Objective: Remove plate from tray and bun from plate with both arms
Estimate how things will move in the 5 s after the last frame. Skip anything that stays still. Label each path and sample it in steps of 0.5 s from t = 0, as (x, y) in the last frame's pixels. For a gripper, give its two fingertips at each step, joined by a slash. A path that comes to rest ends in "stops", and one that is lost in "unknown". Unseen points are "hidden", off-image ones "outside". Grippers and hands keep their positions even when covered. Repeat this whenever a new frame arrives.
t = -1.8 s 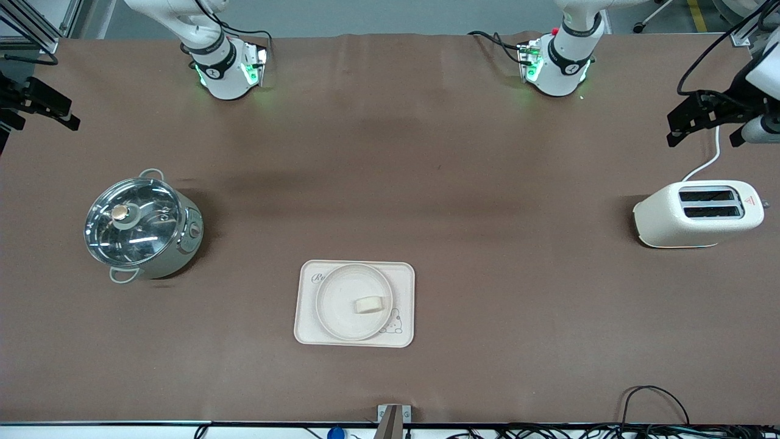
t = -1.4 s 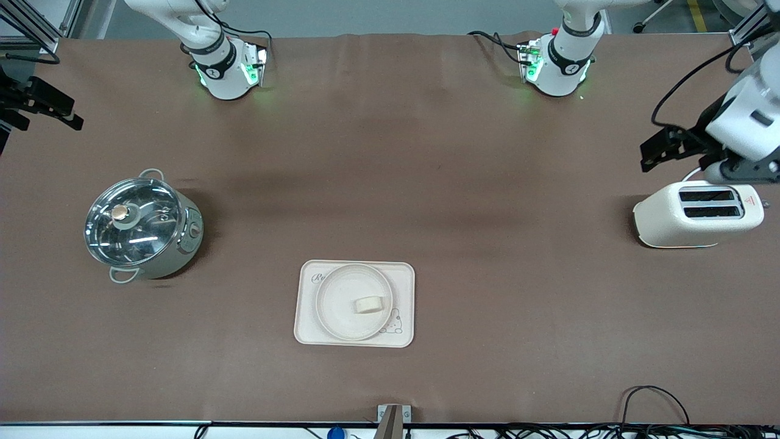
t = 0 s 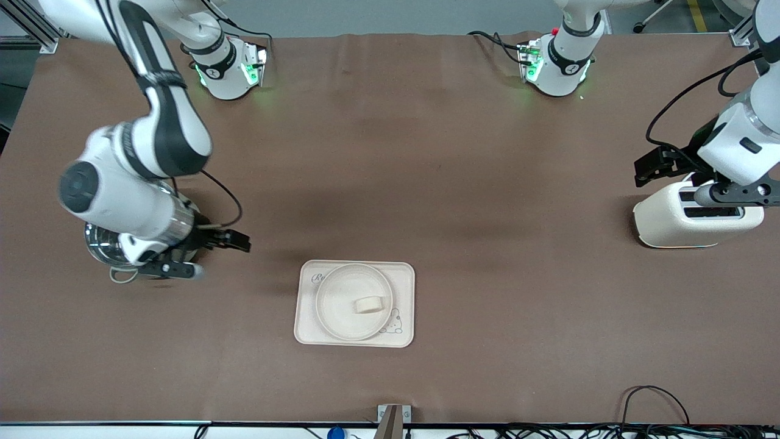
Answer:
round cream plate: (353, 301) (353, 301) (353, 301) (353, 301) (353, 301) (353, 302) (353, 306) (362, 302) (361, 247) (362, 196) (361, 174)
small white bun: (368, 304) (368, 304) (368, 304) (368, 304) (368, 304) (368, 305) (368, 310) (378, 308) (376, 254) (376, 203) (374, 180)
robot's left gripper: (638, 184)/(690, 183) (640, 190)/(691, 190) (637, 192)/(688, 192) (636, 193)/(687, 193) (637, 193)/(688, 193) (637, 193)/(688, 193) (633, 194)/(684, 194) (636, 195)/(687, 195) (633, 197)/(684, 197) (635, 199)/(685, 199) (613, 202)/(661, 203)
robot's right gripper: (213, 245)/(247, 248) (275, 258)/(306, 260) (294, 271)/(322, 277) (312, 283)/(333, 292) (316, 290)/(329, 295) (319, 293)/(322, 294) (317, 295)/(318, 296) (329, 294)/(330, 295) (320, 245)/(321, 245) (326, 190)/(327, 190) (326, 173)/(327, 173)

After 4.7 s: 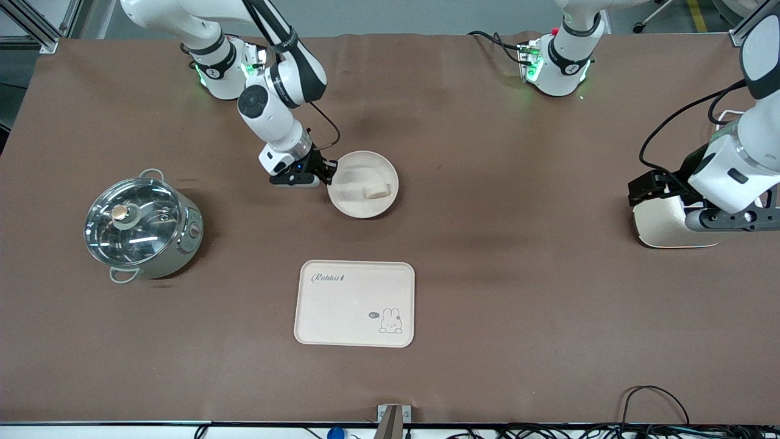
small white bun: (377, 190) (375, 179) (377, 177) (377, 177) hidden (377, 177) (377, 177) hidden hidden (389, 206) hidden
robot's left gripper: (632, 202)/(681, 202) (596, 204)/(643, 206) (486, 204)/(527, 198) (401, 193)/(435, 181) (367, 186)/(394, 169) (359, 178)/(381, 163) (363, 179)/(381, 166) (368, 180)/(380, 171) (368, 179)/(371, 177) (402, 214)/(404, 213) (509, 268)/(511, 267)
robot's right gripper: (328, 182)/(329, 182) (327, 170)/(328, 170) (319, 171)/(335, 171) (310, 182)/(336, 184) (275, 201)/(302, 199) (173, 193)/(207, 189) (79, 181)/(122, 180) outside/(43, 157) outside/(37, 156) stops

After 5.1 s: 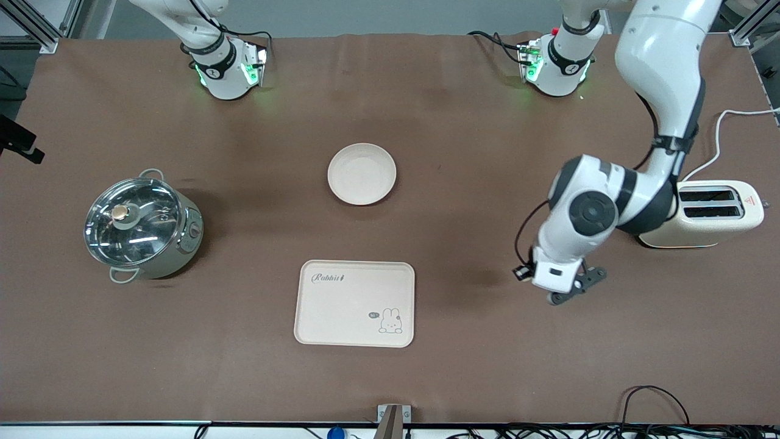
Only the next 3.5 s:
robot's left gripper: (529, 273)/(531, 272) (549, 286)/(552, 284) (549, 299)/(571, 286) (563, 300)/(594, 282) (583, 289)/(620, 276) (640, 259)/(690, 253) (664, 188)/(721, 186) (650, 140)/(705, 139)
robot's right gripper: outside/(39, 159) (16, 154)/(68, 155) stops

